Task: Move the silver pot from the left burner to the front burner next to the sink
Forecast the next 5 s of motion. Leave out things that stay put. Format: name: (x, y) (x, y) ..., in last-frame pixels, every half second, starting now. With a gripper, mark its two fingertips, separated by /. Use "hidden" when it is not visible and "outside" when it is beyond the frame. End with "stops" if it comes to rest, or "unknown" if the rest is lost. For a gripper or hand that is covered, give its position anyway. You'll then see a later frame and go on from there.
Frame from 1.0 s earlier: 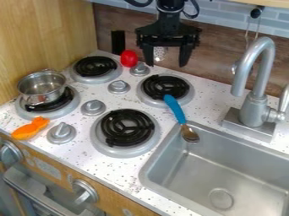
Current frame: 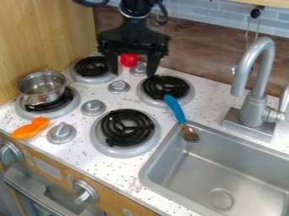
silver pot: (42, 87) (42, 87) (42, 87) (42, 87) (44, 88) (43, 91) (33, 84) (31, 75) (83, 98) (121, 115) (125, 117)
black robot gripper: (115, 74)/(150, 77) (71, 75)/(103, 79) (43, 76)/(68, 82) (53, 85)/(75, 92) (57, 89)/(75, 97) (57, 92)/(68, 100) (49, 85)/(59, 93) (51, 78)/(60, 86) (103, 104)/(110, 112) (136, 123)/(143, 132) (137, 124)/(145, 134)

